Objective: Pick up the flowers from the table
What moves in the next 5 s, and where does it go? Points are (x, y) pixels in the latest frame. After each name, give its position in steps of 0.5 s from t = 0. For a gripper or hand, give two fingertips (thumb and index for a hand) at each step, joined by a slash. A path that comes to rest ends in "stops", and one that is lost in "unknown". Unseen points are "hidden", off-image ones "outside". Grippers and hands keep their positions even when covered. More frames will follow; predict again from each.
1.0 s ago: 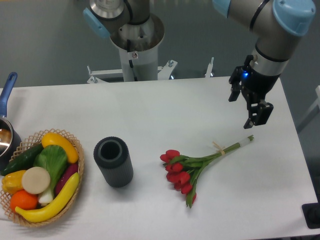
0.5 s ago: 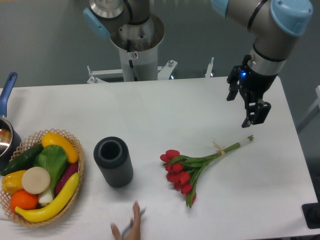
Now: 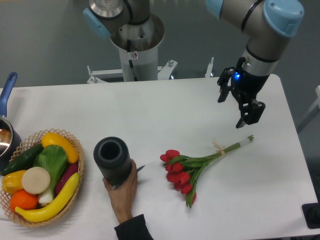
dark gray cylindrical vase: (113, 161) (117, 173) stops
human hand: (105, 179)/(132, 160) (120, 214)/(142, 193) outside outside outside outside outside outside outside outside outside
gripper: (238, 125)/(221, 102) (222, 137)/(205, 114) (211, 147)/(192, 125) (207, 165)/(189, 144) (209, 173)/(191, 152) (209, 173)/(192, 153) (206, 171)/(190, 151) (204, 172)/(188, 152) (201, 170)/(190, 158) (197, 169)/(192, 163) (203, 171)/(198, 166)

